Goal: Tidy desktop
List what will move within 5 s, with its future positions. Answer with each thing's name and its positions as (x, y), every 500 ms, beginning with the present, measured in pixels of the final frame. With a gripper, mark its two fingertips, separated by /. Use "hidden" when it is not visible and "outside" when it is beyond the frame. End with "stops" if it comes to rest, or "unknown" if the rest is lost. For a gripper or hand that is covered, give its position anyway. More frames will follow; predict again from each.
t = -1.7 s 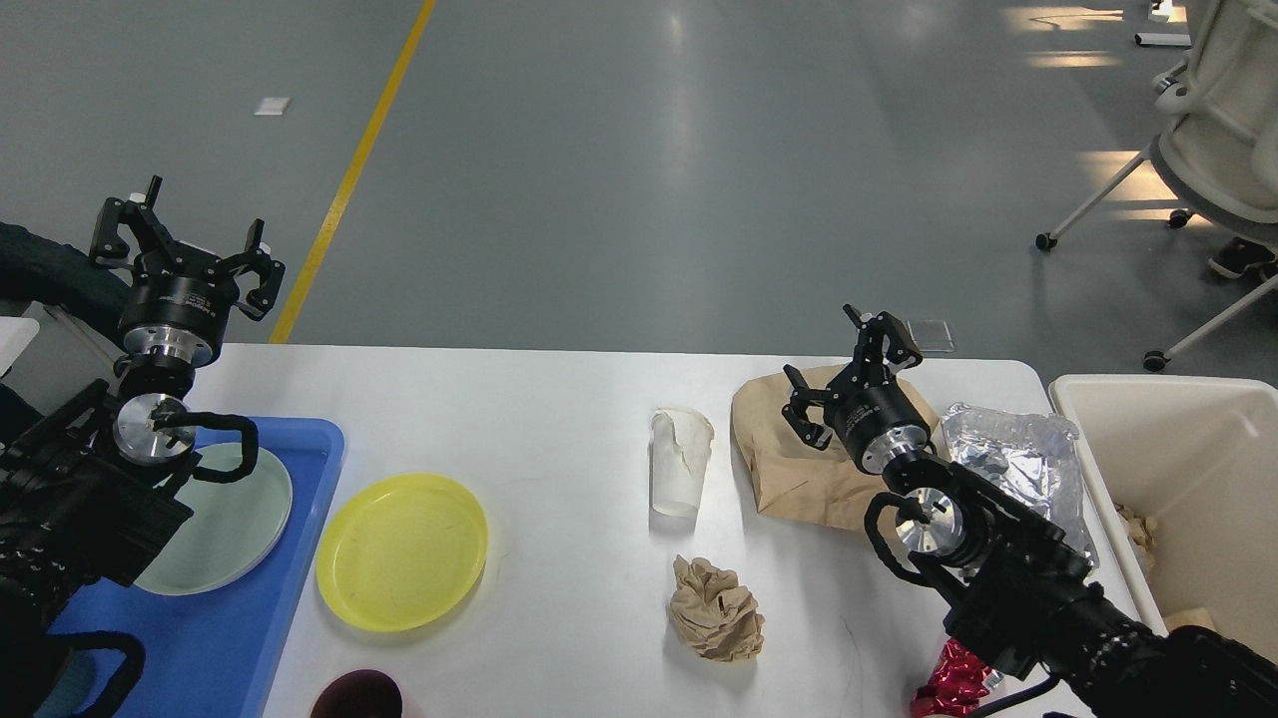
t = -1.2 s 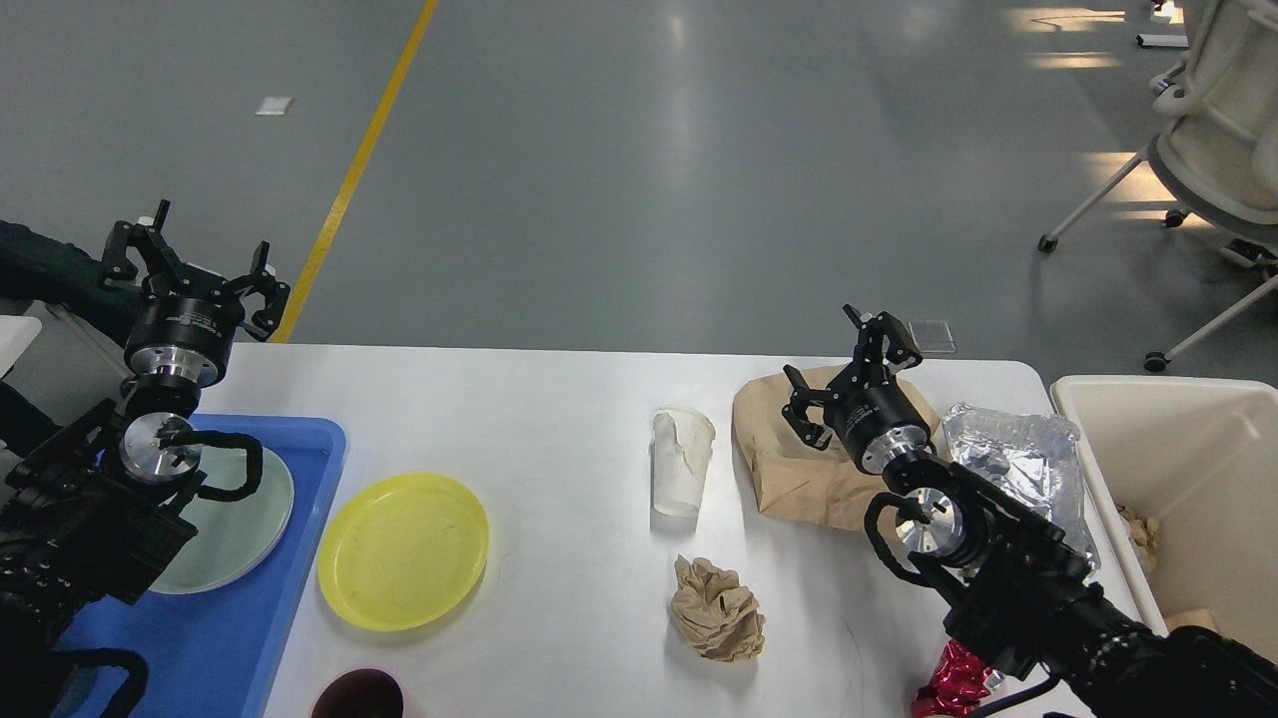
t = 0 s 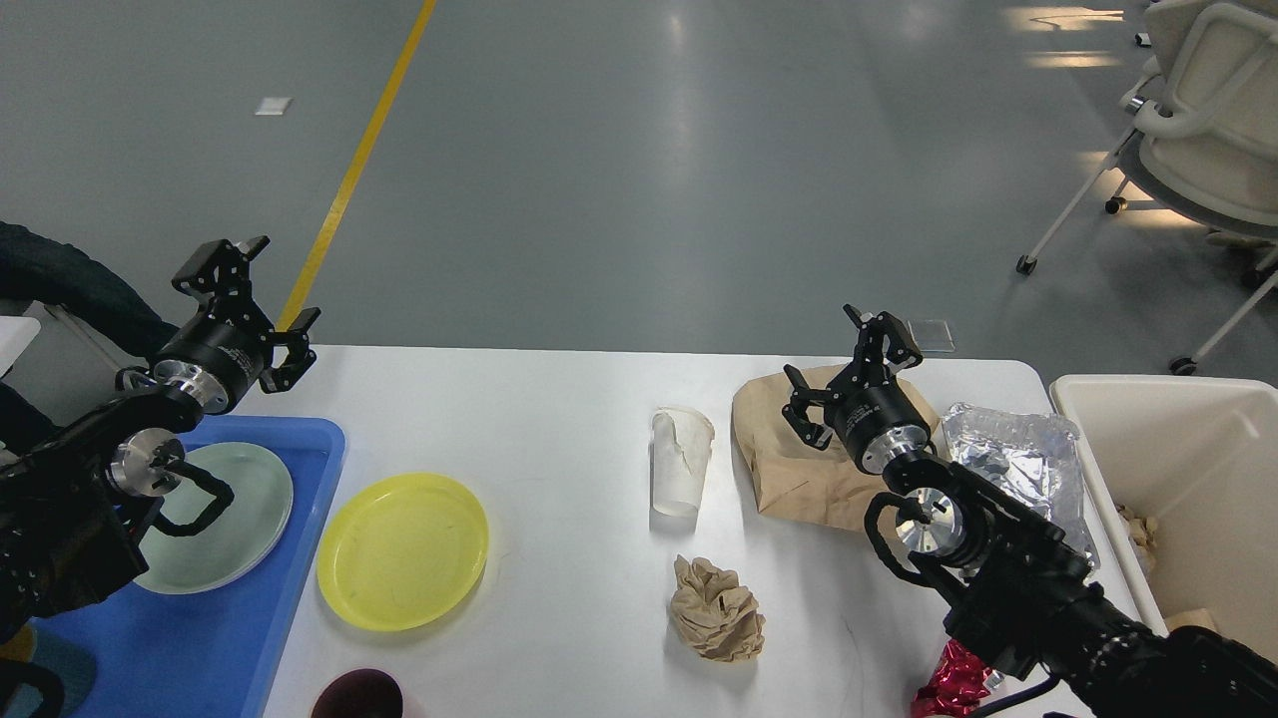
robot's left gripper: (268, 242)/(314, 306) (297, 238)/(289, 307) (313, 346)/(253, 391) (294, 369)/(220, 404) (311, 469)/(225, 488) (290, 544)/(194, 548) (323, 608)/(227, 590) (347, 684)/(257, 656) (359, 710)/(294, 687) outside/(301, 710) outside

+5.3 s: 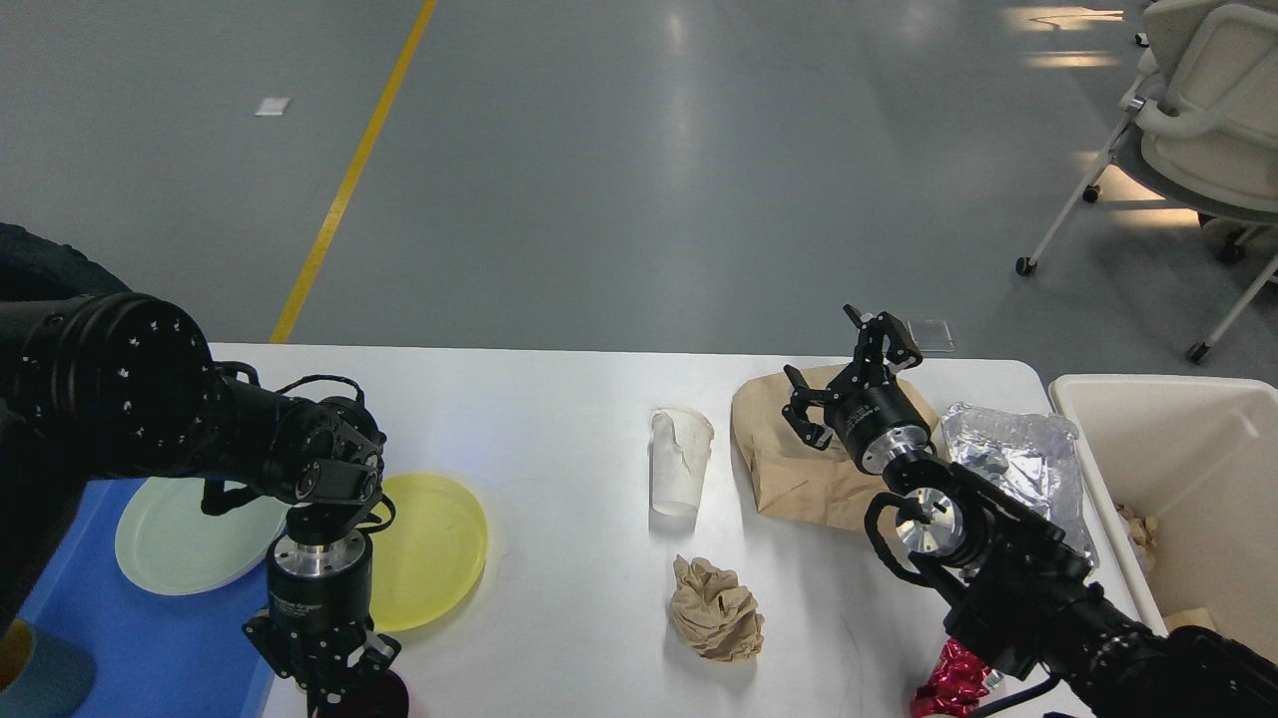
pink mug: (365, 706) (363, 591) (217, 578) (194, 615) (171, 652) stops
robot's left gripper: (317, 710)/(317, 710) (312, 589)/(312, 589) (152, 595)/(152, 595) (89, 674)/(89, 674) (93, 684)/(93, 684) (119, 674)/(91, 682) (155, 656)/(64, 683) (116, 606)/(6, 633) (232, 476)/(133, 492) (312, 485)/(224, 486) (357, 565)/(284, 588)

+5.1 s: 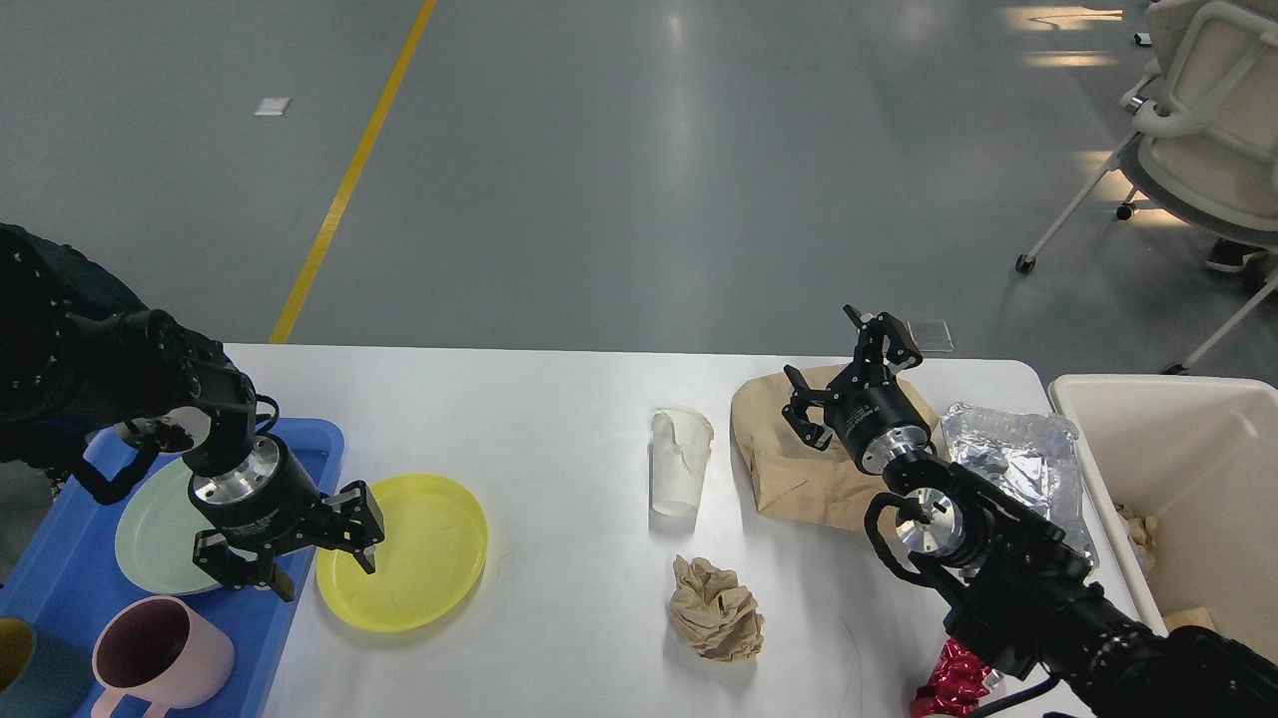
yellow plate: (403, 552) (403, 552) (403, 552) (403, 552) (414, 571) (437, 612) (420, 530) (371, 442) (225, 427) (192, 461) (193, 496)
robot's left gripper: (363, 571)/(291, 594) (363, 592)/(296, 617) (375, 602)/(310, 628) (364, 610)/(310, 632) (355, 628)/(342, 633) (350, 648)/(350, 648) (335, 578)/(335, 578) (286, 453)/(286, 453) (125, 471)/(125, 471) (93, 515)/(93, 515) (96, 536)/(88, 540)

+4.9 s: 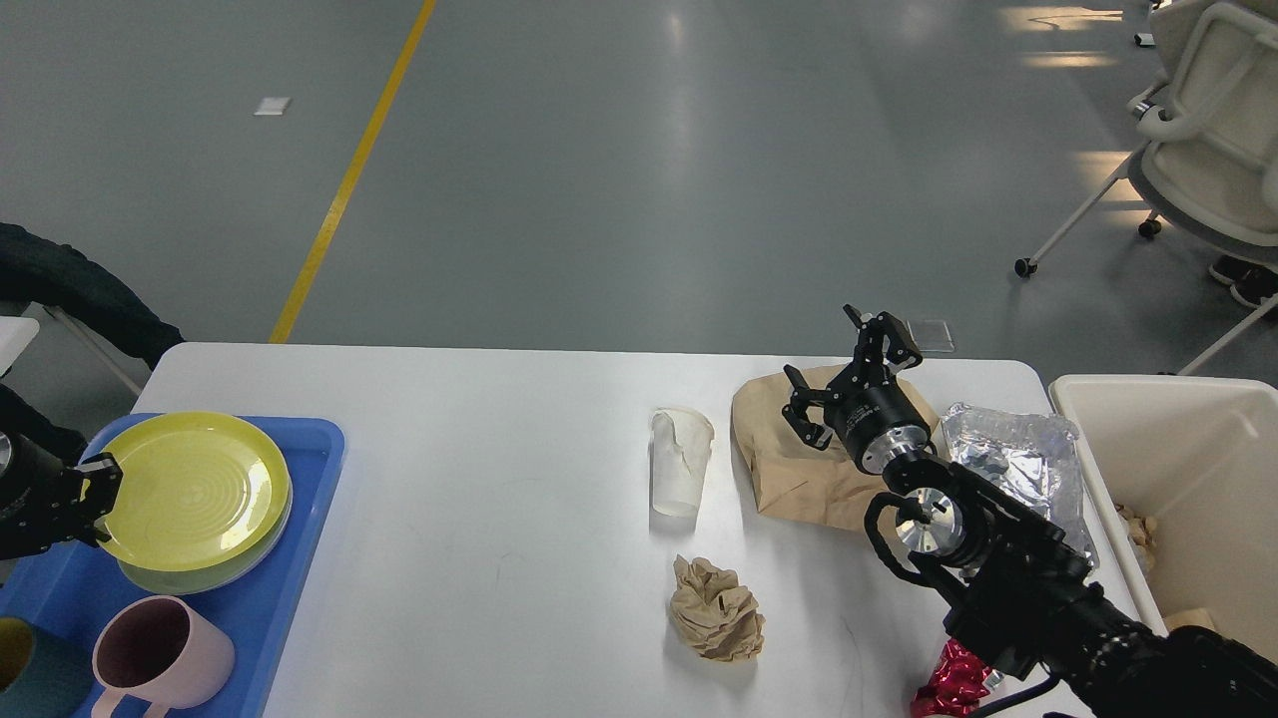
yellow plate: (192, 491) (200, 516) stops
robot's left gripper: (92, 537)/(92, 538) (120, 513)/(51, 554) (136, 418)/(66, 477) (197, 386)/(168, 456) (193, 296)/(229, 367) (150, 227)/(222, 284) (183, 180)/(256, 239) (219, 187)/(288, 246) (248, 179)/(321, 232) (190, 211)/(274, 248) (216, 259)/(299, 291)

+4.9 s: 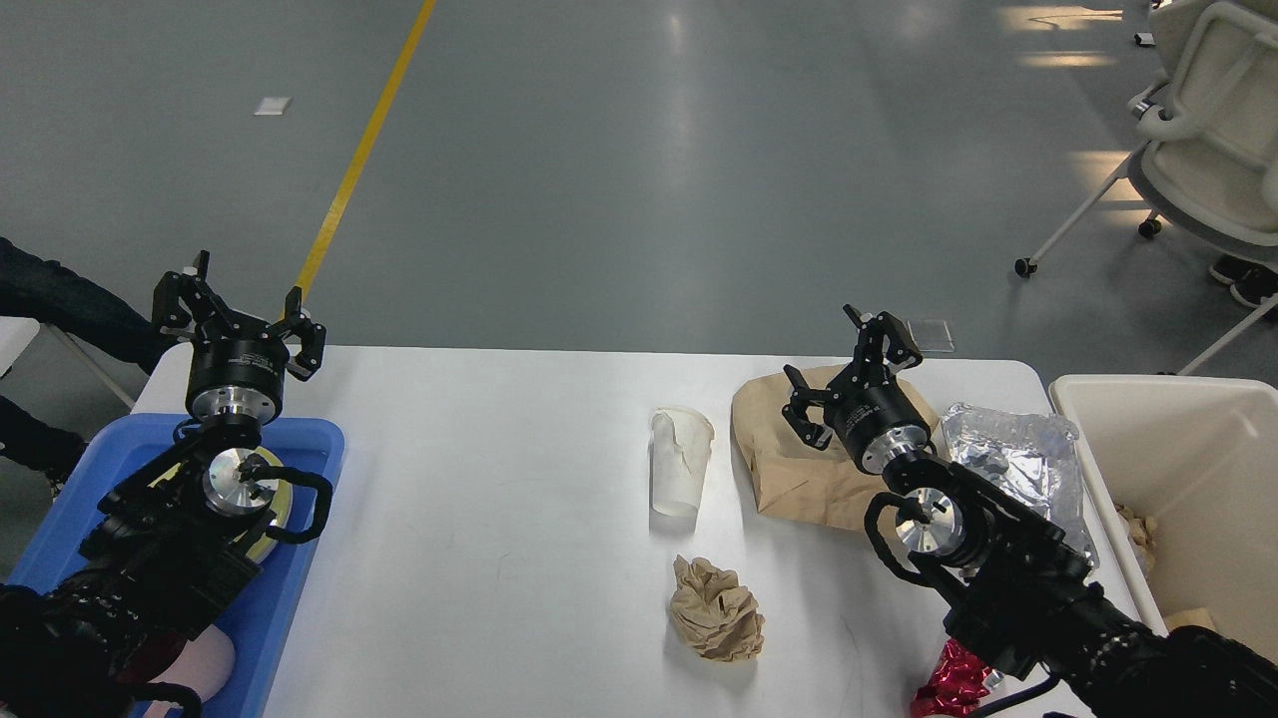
robot's right gripper: (844, 305)/(790, 359) (844, 305)/(790, 359) (844, 305)/(790, 359) (844, 305)/(790, 359) (844, 281)/(789, 337) (881, 216)/(824, 275) (927, 228)/(868, 285) (994, 200)/(931, 260) (902, 173)/(886, 248) (870, 259)/(930, 300) (828, 344)/(912, 349)

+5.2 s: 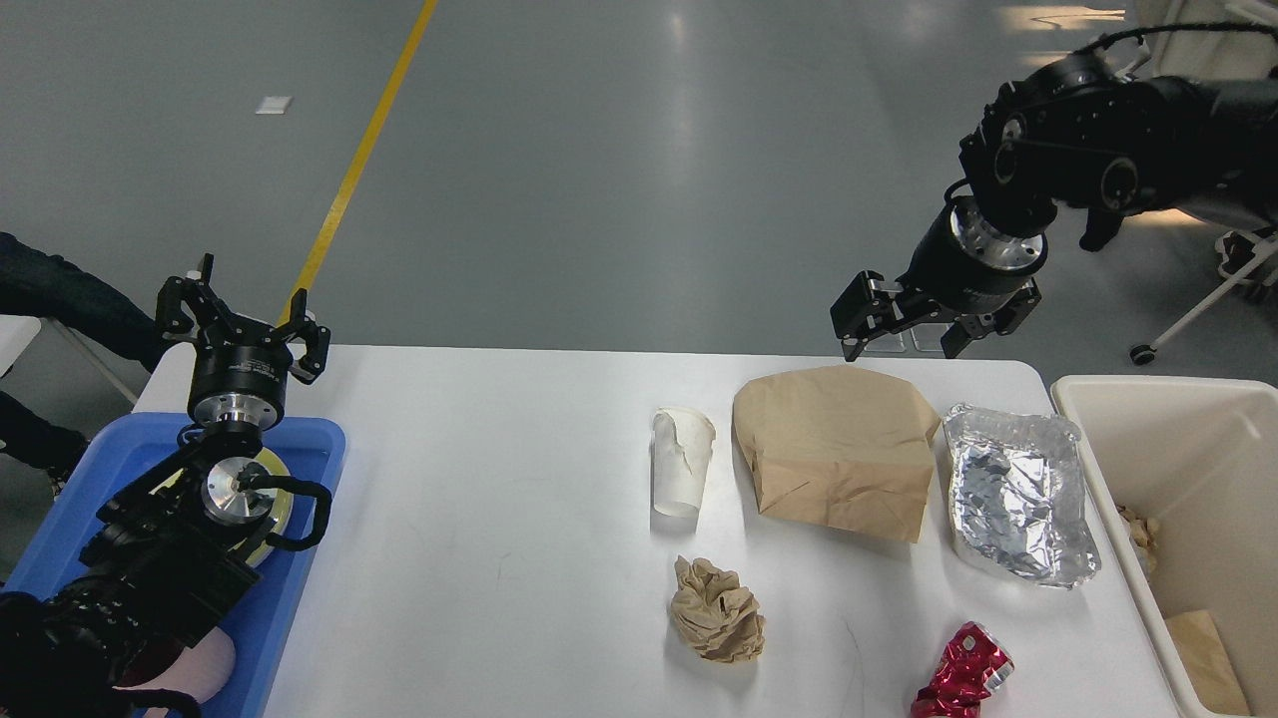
brown paper bag: (835, 451) (835, 451) (835, 451) (838, 452) (861, 381) (887, 291) (1001, 209) (1184, 319) (1248, 503) (1222, 618) (1222, 618)
robot's right gripper: (843, 352)/(934, 349) (892, 403)/(976, 405) (882, 439)/(957, 457) (903, 460)/(903, 460) (886, 440)/(886, 440) (925, 313)/(925, 313) (1031, 131)/(1031, 131) (1271, 285)/(1271, 285) outside (1220, 376)/outside (888, 305)/(978, 297)

